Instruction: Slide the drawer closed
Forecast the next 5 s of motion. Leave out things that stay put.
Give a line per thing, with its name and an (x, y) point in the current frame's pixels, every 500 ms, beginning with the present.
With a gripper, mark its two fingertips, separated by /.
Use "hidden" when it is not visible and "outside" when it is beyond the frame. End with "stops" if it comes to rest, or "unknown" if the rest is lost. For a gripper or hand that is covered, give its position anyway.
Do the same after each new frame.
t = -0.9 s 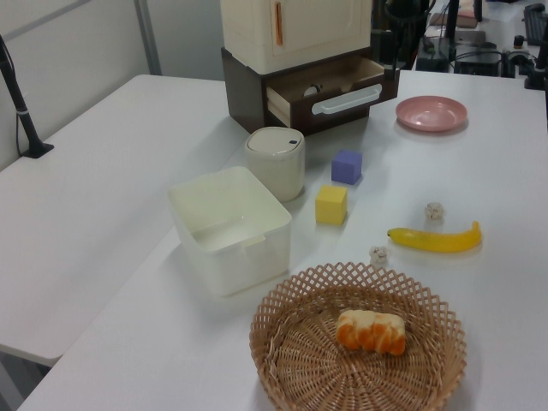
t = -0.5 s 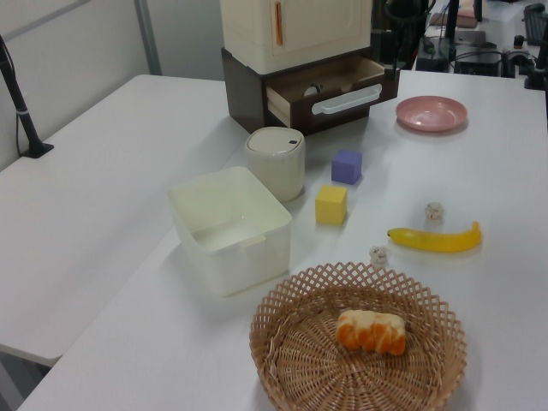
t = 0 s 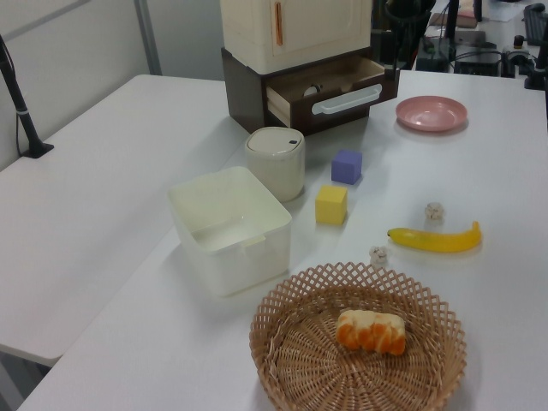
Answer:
dark brown drawer with white handle: (331, 92) (331, 92) (331, 92) (331, 92) (331, 92) (331, 92) (331, 92) (331, 92) (331, 91) (326, 88) (317, 82)
gripper: (403, 62)/(390, 79) (402, 69)/(392, 83) (397, 81)/(397, 82) (398, 82)/(397, 83) (389, 99)/(389, 99) (377, 114)/(377, 114) (362, 128)/(362, 129) (355, 128)/(355, 128) (352, 124)/(351, 125) (350, 125)/(350, 125) (342, 112)/(341, 112)

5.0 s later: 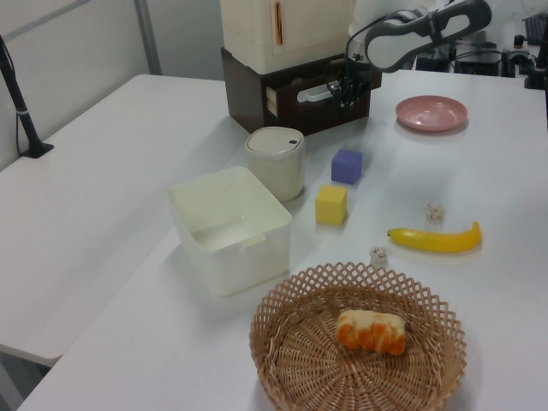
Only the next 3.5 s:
dark brown drawer with white handle: (318, 82) (309, 77) stops
gripper: (343, 112)/(342, 113) (330, 104)/(330, 104) (325, 103)/(325, 103) (320, 104)/(320, 104) (321, 108)/(320, 109) (333, 104)/(333, 104) (361, 87)/(361, 87) (392, 70)/(391, 72)

